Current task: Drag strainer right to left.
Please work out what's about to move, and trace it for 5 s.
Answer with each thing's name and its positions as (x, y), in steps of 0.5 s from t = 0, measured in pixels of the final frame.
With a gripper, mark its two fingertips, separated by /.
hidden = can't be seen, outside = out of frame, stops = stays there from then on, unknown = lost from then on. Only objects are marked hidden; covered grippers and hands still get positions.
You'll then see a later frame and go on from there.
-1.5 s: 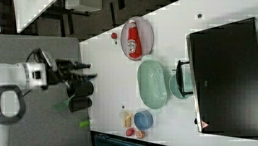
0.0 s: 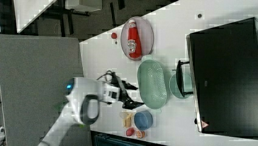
green oval strainer: (152, 84) (152, 84) (150, 84) (146, 85) (140, 87) (133, 88) (127, 88) (120, 85) (114, 85) (109, 86) (107, 88)
black robot gripper: (138, 88)/(144, 104) (142, 78)/(146, 93) (146, 76)/(149, 91) (144, 78)/(146, 93) (136, 80)/(138, 94) (129, 81)/(130, 96) (123, 80)/(124, 94) (119, 78)/(119, 91) (113, 78)/(113, 91) (108, 80)/(109, 93) (107, 84)/(107, 96)

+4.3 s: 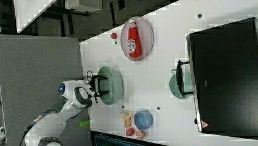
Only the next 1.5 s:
black robot gripper: (109, 79)/(109, 92) (107, 82)/(108, 95) (95, 84)/(96, 97) (76, 84)/(76, 99)

